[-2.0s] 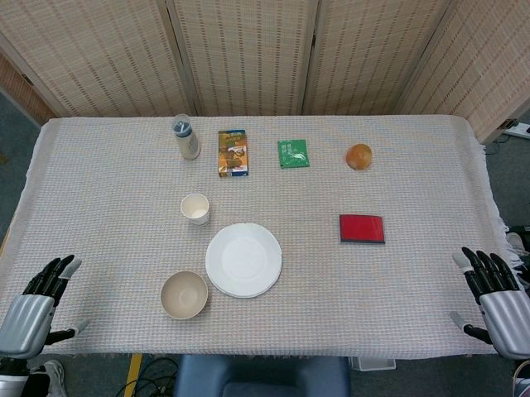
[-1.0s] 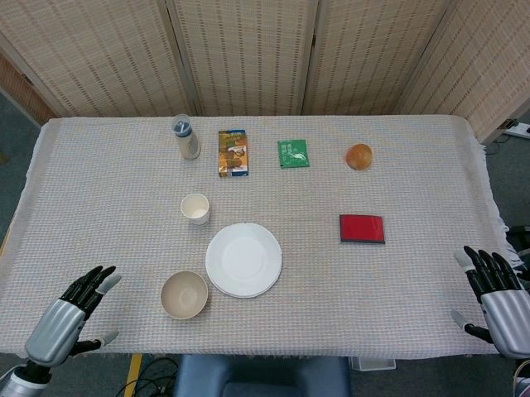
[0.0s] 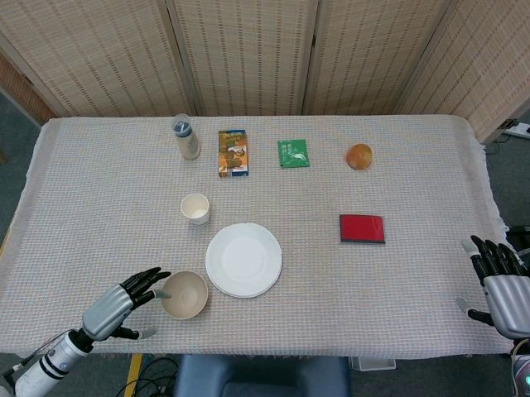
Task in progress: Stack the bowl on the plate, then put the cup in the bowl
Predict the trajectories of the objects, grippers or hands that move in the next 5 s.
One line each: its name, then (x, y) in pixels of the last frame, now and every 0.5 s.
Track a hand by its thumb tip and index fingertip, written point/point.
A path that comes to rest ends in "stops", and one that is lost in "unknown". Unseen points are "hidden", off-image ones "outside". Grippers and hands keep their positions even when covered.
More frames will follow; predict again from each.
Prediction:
beige bowl: (184, 295) (184, 295) (184, 295) (184, 295) (184, 295) (186, 294) (185, 293) (181, 292) (181, 280) (194, 269) (214, 260)
left robot hand: (157, 330)/(171, 296) (156, 326)/(170, 298) (154, 321)/(165, 297) (161, 320)/(170, 301) (170, 318)/(177, 302) (173, 317)/(180, 304) (172, 316)/(178, 305) (168, 314)/(173, 305) (170, 304)/(174, 294) (182, 292)/(188, 283) (201, 282)/(208, 274)
right robot hand: (457, 299)/(462, 241) (457, 301)/(462, 241) (459, 300)/(468, 241) (473, 300)/(491, 238) (486, 303)/(508, 238) (486, 304)/(509, 239) (486, 304)/(509, 239) (482, 302)/(504, 238) (484, 301)/(506, 237) (489, 297)/(513, 232) (501, 294)/(526, 229)

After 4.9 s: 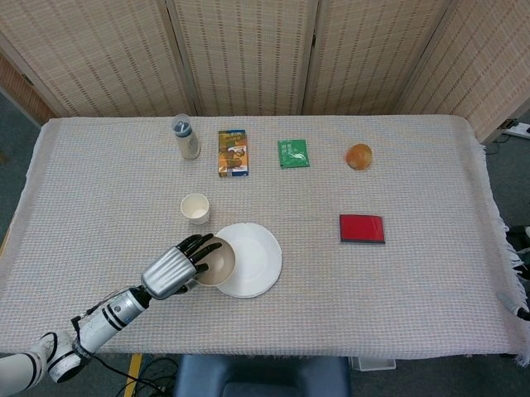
beige bowl: (211, 261) (228, 255) (241, 260) stops
left robot hand: (198, 284)/(205, 275) (213, 275)/(220, 266) (227, 280)/(234, 271) (228, 277)/(236, 269) (228, 276)/(235, 269) (224, 282)/(238, 266) (206, 275)/(221, 252) (172, 257)/(187, 224) (175, 237)/(192, 204) (182, 227)/(200, 197) (184, 223)/(203, 195)
right robot hand: (498, 294)/(525, 228) (512, 294)/(528, 230) (515, 296)/(528, 232) (521, 295)/(528, 232) (524, 296)/(528, 232) outside outside outside outside outside outside

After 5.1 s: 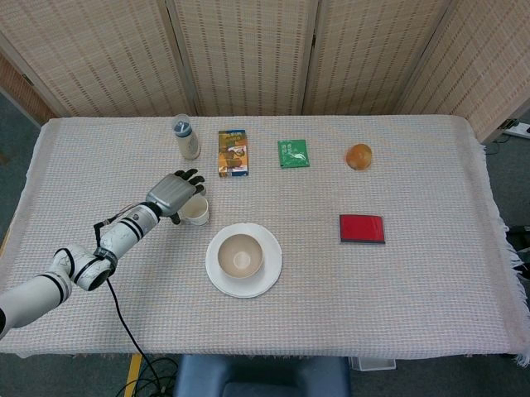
white paper cup: (195, 209) (195, 210) (197, 215) (195, 219) (203, 227) (216, 241) (233, 248) (242, 251) stops
left robot hand: (184, 222)/(204, 195) (185, 222)/(203, 197) (188, 225)/(204, 202) (187, 231)/(202, 205) (195, 241)/(209, 212) (207, 255)/(221, 226) (222, 262)/(238, 233) (231, 265)/(248, 237) (228, 268)/(244, 240) (229, 267)/(247, 237) (226, 269)/(249, 232)

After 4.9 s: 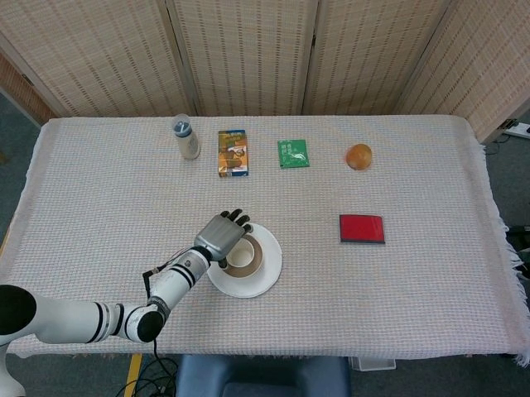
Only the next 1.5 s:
left robot hand: (228, 268)/(251, 232) (218, 273)/(242, 232) (161, 264)/(177, 212) (75, 286)/(68, 235)

